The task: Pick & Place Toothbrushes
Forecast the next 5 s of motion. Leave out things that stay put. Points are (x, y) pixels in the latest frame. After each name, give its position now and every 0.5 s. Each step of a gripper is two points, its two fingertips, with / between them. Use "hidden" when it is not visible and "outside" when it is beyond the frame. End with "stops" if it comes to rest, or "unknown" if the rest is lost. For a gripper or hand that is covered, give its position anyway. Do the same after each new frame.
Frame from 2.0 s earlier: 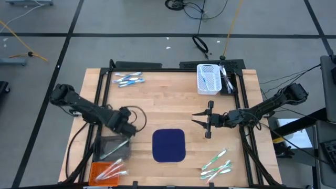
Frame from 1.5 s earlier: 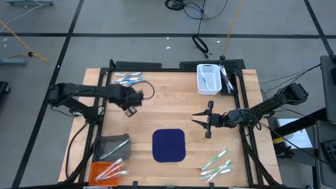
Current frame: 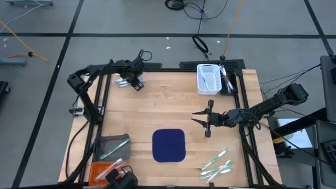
blue and white toothbrush: (132, 81) (131, 81) (131, 80) (132, 78) (141, 81) (150, 85) (161, 89) (175, 98) (182, 101) (186, 102) (187, 104)
robot's left gripper: (133, 81)/(135, 84) (132, 82)/(132, 82) (132, 80)/(132, 80) (132, 78)/(132, 78) (132, 77)/(132, 77) (141, 81)/(141, 81) (162, 92)/(162, 92) (173, 99)/(173, 99) (183, 102)/(183, 102) (185, 103)/(185, 103) (187, 106)/(187, 106)
robot's right gripper: (191, 118)/(192, 114) (191, 118)/(192, 114) (191, 118)/(192, 114) (191, 118)/(192, 114) (191, 118)/(192, 114) (191, 118)/(192, 114) (191, 116)/(192, 112) (190, 110)/(191, 106) (190, 108)/(191, 104) (187, 105)/(188, 101) (187, 104)/(188, 102)

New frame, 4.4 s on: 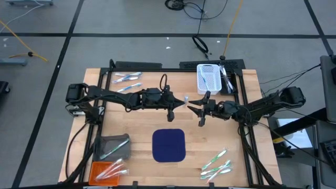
blue and white toothbrush: (186, 102) (187, 104) (187, 104) (192, 97) (203, 80) (211, 74) (213, 73) (211, 75) (209, 78) stops
robot's left gripper: (185, 103)/(185, 103) (186, 106)/(186, 106) (186, 105)/(186, 105) (185, 103)/(186, 107) (184, 110)/(184, 114) (184, 111)/(184, 116) (184, 111)/(184, 116) (184, 111)/(184, 115) (184, 111)/(184, 116) (183, 110)/(184, 115) (183, 108)/(184, 112)
robot's right gripper: (188, 106)/(189, 102) (187, 105)/(188, 101) (187, 104)/(187, 103) (192, 97)/(192, 96) (203, 79)/(203, 79) (213, 69)/(213, 69) (214, 71)/(214, 71) (213, 73)/(213, 72) (211, 74)/(215, 72) (203, 85)/(205, 82) (201, 117)/(200, 113)

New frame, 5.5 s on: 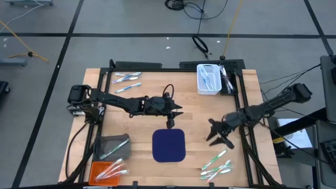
green and white toothbrush: (215, 159) (215, 159) (215, 159) (215, 159) (215, 160) (213, 158) (210, 151) (206, 138) (202, 126) (198, 120) (194, 119)
robot's left gripper: (183, 108)/(183, 113) (182, 108)/(183, 112) (180, 109)/(181, 113) (178, 112)/(179, 116) (178, 121)/(179, 125) (177, 127)/(178, 131) (179, 127)/(180, 131) (183, 126)/(183, 130) (188, 121)/(188, 127) (189, 118)/(189, 123) (189, 115)/(189, 120)
robot's right gripper: (210, 145)/(207, 141) (216, 158)/(214, 154) (218, 160)/(216, 155) (218, 159)/(216, 155) (219, 159)/(217, 155) (218, 158)/(218, 157) (213, 151)/(213, 151) (208, 136)/(208, 136) (205, 125)/(205, 125) (199, 120)/(199, 120) (195, 119)/(195, 119)

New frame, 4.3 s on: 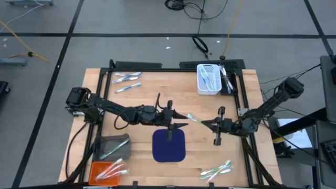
green and white toothbrush: (199, 121) (196, 119) (192, 118) (190, 117) (184, 119) (164, 128) (144, 134) (125, 140) (113, 145) (112, 148) (112, 151)
robot's left gripper: (188, 119)/(189, 124) (189, 116)/(189, 121) (189, 115)/(189, 120) (189, 116)/(189, 117) (185, 118)/(185, 118) (164, 127)/(164, 127) (140, 131)/(140, 131) (123, 136)/(123, 136) (113, 136)/(113, 136) (110, 142)/(110, 142) (109, 143)/(110, 144)
robot's right gripper: (201, 122)/(201, 122) (196, 119)/(196, 119) (193, 117)/(193, 117) (193, 118)/(193, 118) stops

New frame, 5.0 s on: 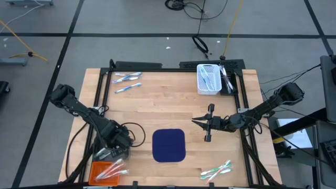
robot's left gripper: (109, 143)/(110, 144) (109, 142)/(111, 145) (112, 136)/(114, 139) (118, 112)/(120, 116) (127, 93)/(129, 96) (128, 84)/(130, 86) (127, 87)/(129, 90) (126, 87)/(128, 90) (128, 90)/(129, 90) (128, 91)/(128, 92) (131, 88)/(131, 88)

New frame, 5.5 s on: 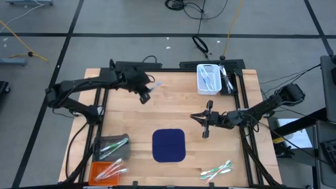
blue and white toothbrush: (150, 91) (171, 98) (181, 104) (188, 108) (188, 108) (188, 108) (194, 100) (203, 83) (209, 73) stops
robot's left gripper: (151, 91)/(151, 91) (172, 98)/(172, 98) (185, 107)/(185, 107) (189, 112)/(189, 112) (189, 111)/(189, 111) (188, 110)/(189, 111) (186, 110)/(187, 114) (185, 115)/(186, 120) (185, 116)/(185, 120) (185, 115)/(185, 120) (183, 112)/(184, 116)
robot's right gripper: (190, 116)/(191, 115) (189, 115)/(190, 111) (189, 112)/(190, 107) (189, 110)/(190, 105) (189, 111)/(189, 108) (189, 109)/(189, 109) (195, 100)/(195, 100) (205, 83)/(205, 83) (212, 72)/(212, 72) stops

